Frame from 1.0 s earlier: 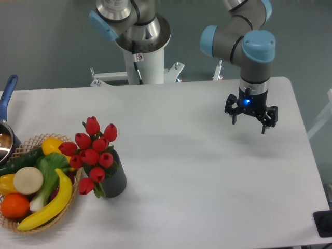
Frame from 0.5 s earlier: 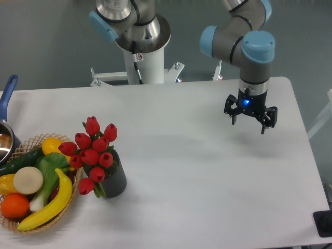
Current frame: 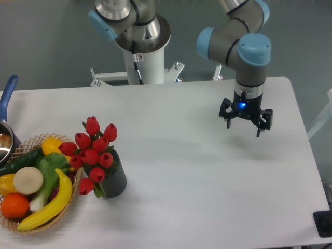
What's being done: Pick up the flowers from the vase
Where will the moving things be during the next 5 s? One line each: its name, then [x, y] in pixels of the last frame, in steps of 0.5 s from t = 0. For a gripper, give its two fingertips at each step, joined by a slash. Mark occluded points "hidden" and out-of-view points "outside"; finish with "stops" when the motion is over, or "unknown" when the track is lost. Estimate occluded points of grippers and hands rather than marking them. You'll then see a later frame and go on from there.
red tulip bouquet: [93, 156] [93, 156] [93, 156] [93, 156] [93, 156] [93, 156] [93, 156] [92, 160] [91, 158] [90, 155] [93, 140]
gripper: [257, 134]/[230, 126] [246, 142]/[217, 135] [216, 144]/[186, 135] [174, 138]/[147, 125] [168, 143]/[140, 129] [143, 150]/[116, 130] [124, 159]/[100, 135] [116, 174]/[93, 149] [101, 166]/[97, 161] [96, 157]/[95, 156] [96, 146]/[96, 145]

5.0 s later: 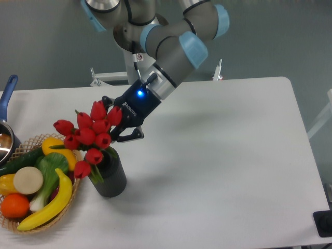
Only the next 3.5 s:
red tulip bouquet: [93, 140] [99, 126] [104, 114] [114, 99] [135, 95] [170, 109] [210, 134] [244, 142]
gripper: [96, 146]/[96, 145] [103, 136]/[102, 136] [108, 125]/[107, 124] [116, 109]/[114, 108] [135, 106]/[134, 105] [176, 122]/[174, 121] [216, 140]/[211, 138] [255, 133]/[255, 133]

